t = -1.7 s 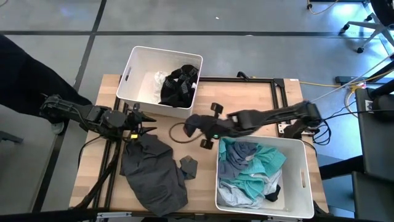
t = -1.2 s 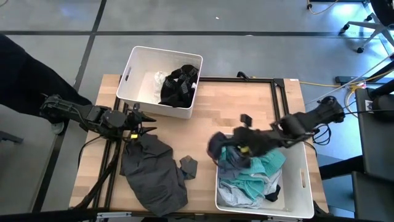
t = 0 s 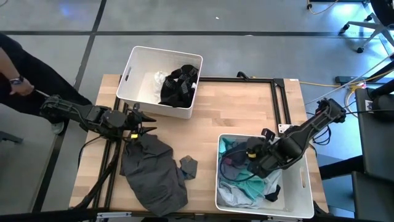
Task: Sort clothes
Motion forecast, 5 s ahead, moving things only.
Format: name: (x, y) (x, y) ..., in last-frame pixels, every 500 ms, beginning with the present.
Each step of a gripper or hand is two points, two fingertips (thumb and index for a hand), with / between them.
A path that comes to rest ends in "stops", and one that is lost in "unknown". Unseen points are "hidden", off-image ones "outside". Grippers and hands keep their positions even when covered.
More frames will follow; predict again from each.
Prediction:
large dark gray garment: (154, 175) (154, 175) (154, 175) (154, 175) (154, 175) (146, 174) stops
hand on the left: (10, 94)/(21, 95) (9, 95)/(20, 96) (8, 95)/(19, 97) (7, 96)/(18, 97) (10, 91)/(21, 93) (32, 61)/(44, 64) (66, 32)/(73, 36) (76, 19)/(82, 23) (66, 35)/(72, 41) (58, 41)/(60, 48) (65, 43)/(67, 52)
hand on the right: outside outside outside outside outside (2, 89)/(4, 96) (47, 72)/(47, 78) (97, 54)/(94, 60) outside outside (106, 4)/(109, 6)
robot's left gripper: (156, 121)/(157, 128) (156, 121)/(157, 128) (161, 121)/(161, 127) (163, 126)/(162, 135) (158, 151)/(156, 159) (144, 155)/(145, 161) (148, 155)/(148, 161) (159, 146)/(157, 153) (162, 145)/(161, 153) (165, 139)/(164, 147) (166, 136)/(165, 144)
robot's right gripper: (249, 154)/(251, 148) (234, 146)/(238, 133) (198, 145)/(199, 132) (175, 159)/(172, 147) (173, 162)/(171, 151) (183, 161)/(180, 150) (180, 159)/(179, 148) (179, 157)/(179, 147) (184, 170)/(182, 161) (187, 166)/(184, 157) (187, 163)/(186, 161)

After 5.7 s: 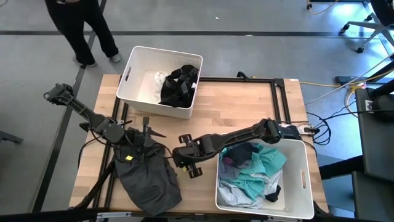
large dark gray garment: (148, 173) (148, 173) (148, 173) (148, 173) (148, 173) (148, 173) (148, 173) (148, 173) (150, 170) (161, 158) (162, 157)
robot's left gripper: (166, 137)/(165, 145) (166, 137)/(165, 145) (166, 137)/(165, 145) (166, 137)/(165, 145) (166, 137)/(165, 145) (166, 137)/(165, 145) (165, 138)/(164, 146) (149, 152)/(149, 158) (138, 165)/(137, 171) (154, 151)/(155, 157) (161, 151)/(162, 156)
robot's right gripper: (184, 160)/(183, 159) (196, 164)/(195, 163) (219, 154)/(219, 153) (244, 151)/(244, 150) (254, 150)/(256, 146) (252, 159)/(258, 150) (214, 146)/(216, 134) (182, 155)/(180, 143) (168, 156)/(166, 146) (169, 155)/(167, 146) (166, 145)/(167, 135)

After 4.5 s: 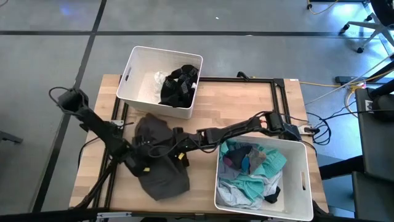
large dark gray garment: (161, 158) (162, 157) (164, 155) (165, 153) (166, 150) (170, 145) (174, 139) (179, 127) (202, 130) (232, 152) (254, 168)
robot's left gripper: (154, 151)/(155, 157) (161, 151)/(162, 156) (163, 149)/(163, 154) (165, 149)/(166, 154) (167, 150)/(168, 156) (152, 148)/(152, 154) (150, 144)/(151, 150) stops
robot's right gripper: (169, 155)/(167, 146) (166, 145)/(167, 135) (169, 148)/(171, 139) (171, 148)/(172, 141) (172, 146)/(173, 146) (170, 143)/(170, 142) (174, 135)/(175, 134) (184, 117)/(185, 116) (210, 119)/(210, 118) (247, 150)/(247, 148) (263, 159)/(263, 157)

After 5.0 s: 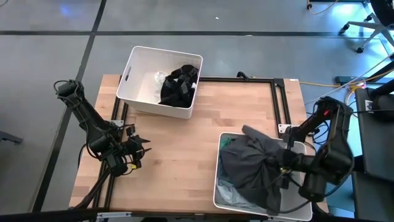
robot's left gripper: (151, 142)/(152, 148) (151, 141)/(152, 147) (151, 141)/(152, 147) (152, 143)/(153, 149) (154, 144)/(155, 150) (155, 143)/(155, 149) (156, 140)/(157, 146) (156, 140)/(157, 146) (157, 141)/(157, 147) (164, 133)/(164, 140) (163, 129)/(162, 133)
robot's right gripper: (263, 159)/(263, 157) (253, 151)/(254, 150) (256, 153)/(256, 152) (258, 161)/(262, 153) (250, 154)/(253, 146) (262, 157)/(266, 151) (251, 132)/(256, 126) (247, 158)/(250, 151) (245, 148)/(248, 141) (224, 123)/(225, 114) (210, 110)/(210, 109)

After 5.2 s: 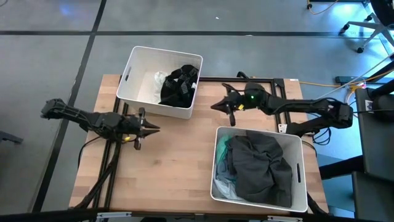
robot's right gripper: (210, 108)/(210, 108) (217, 109)/(217, 109) (224, 113)/(224, 112) (239, 110)/(239, 110) (244, 108)/(244, 108) (244, 112)/(244, 111) (248, 111)/(248, 110) stops

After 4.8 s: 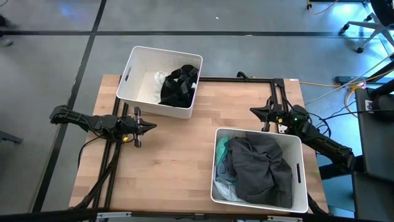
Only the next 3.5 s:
hand on the left: outside outside outside outside outside (35, 39)/(31, 43) (69, 24)/(65, 28) (119, 9)/(116, 14)

